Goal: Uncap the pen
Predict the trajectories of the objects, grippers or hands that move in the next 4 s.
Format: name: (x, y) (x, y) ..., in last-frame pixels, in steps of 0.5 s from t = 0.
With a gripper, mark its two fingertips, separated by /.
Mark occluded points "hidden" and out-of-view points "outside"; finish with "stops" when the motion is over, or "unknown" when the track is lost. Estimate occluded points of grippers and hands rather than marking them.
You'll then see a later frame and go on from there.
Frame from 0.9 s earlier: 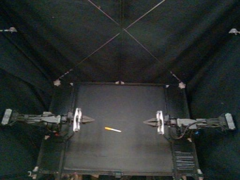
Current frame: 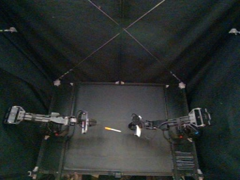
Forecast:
robot's left gripper: (98, 124)/(98, 125) (98, 121)/(97, 128) (98, 121)/(97, 129) (99, 120)/(98, 129) (103, 122)/(102, 131) (104, 123)/(103, 132) (104, 124)/(104, 133) (105, 124)/(104, 132) (104, 126)/(104, 131)
robot's right gripper: (127, 133)/(128, 129) (121, 137)/(123, 129) (121, 137)/(122, 130) (122, 135)/(122, 132) (119, 133)/(119, 130) stops

